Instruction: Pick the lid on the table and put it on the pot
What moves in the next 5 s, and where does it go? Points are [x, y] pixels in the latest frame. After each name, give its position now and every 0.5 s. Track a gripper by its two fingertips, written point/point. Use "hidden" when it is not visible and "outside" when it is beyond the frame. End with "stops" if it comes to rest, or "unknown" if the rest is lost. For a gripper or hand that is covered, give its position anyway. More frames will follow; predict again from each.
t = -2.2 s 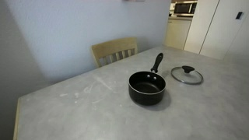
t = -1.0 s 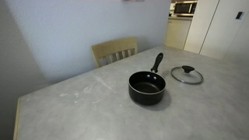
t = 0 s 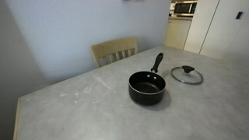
gripper: outside [246, 39]/[241, 45] [230, 50]/[229, 57] [225, 53]/[226, 60] [210, 51]/[208, 58] [195, 54]/[192, 61] [192, 59]/[191, 66] [192, 61]/[191, 69] [187, 61]/[187, 68] [189, 64]/[188, 71] [188, 67]/[187, 72]

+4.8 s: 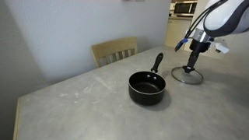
glass lid with black knob: [187, 75] [187, 75] [187, 68] [188, 61] [187, 54] [181, 50] [173, 51] [161, 54] [154, 63] [153, 72] [150, 76]
gripper: [189, 65]/[188, 71] [188, 69]/[187, 72] [188, 68]/[187, 71] [189, 58]/[188, 61] [189, 47]/[187, 50] [183, 43]/[181, 46] [175, 43]/[173, 47] [160, 45]/[158, 49] [154, 52]/[152, 57] [154, 62]/[152, 67] [150, 66]/[148, 71]

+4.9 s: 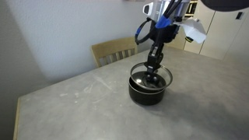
glass lid with black knob: [151, 76] [147, 75] [148, 75] [152, 76] [153, 75] [153, 74] [154, 72] [155, 71] [157, 70] [158, 68] [158, 68]
black saucepan: [147, 86] [147, 86] [147, 86] [147, 83] [148, 82] [148, 81] [149, 80] [150, 79] [152, 77] [154, 75] [154, 75]
gripper: [152, 66]/[150, 71] [147, 66]/[145, 71] [148, 65]/[146, 70] [153, 68]/[151, 73] [152, 67]/[150, 71] [153, 66]/[151, 70] [154, 65]/[152, 69] [155, 64]/[154, 68] [156, 63]/[155, 67] [157, 61]/[157, 65] [157, 61]/[157, 65]

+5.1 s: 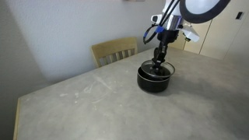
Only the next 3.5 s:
glass lid with black knob: [158, 68] [157, 69] [157, 70] [156, 71] [155, 72] stops
gripper: [157, 61]/[157, 65] [157, 61]/[157, 65] [157, 61]/[158, 65] [154, 63]/[156, 68] [153, 65]/[155, 70] [152, 65]/[156, 71] [152, 57]/[159, 67] [156, 48]/[163, 56]

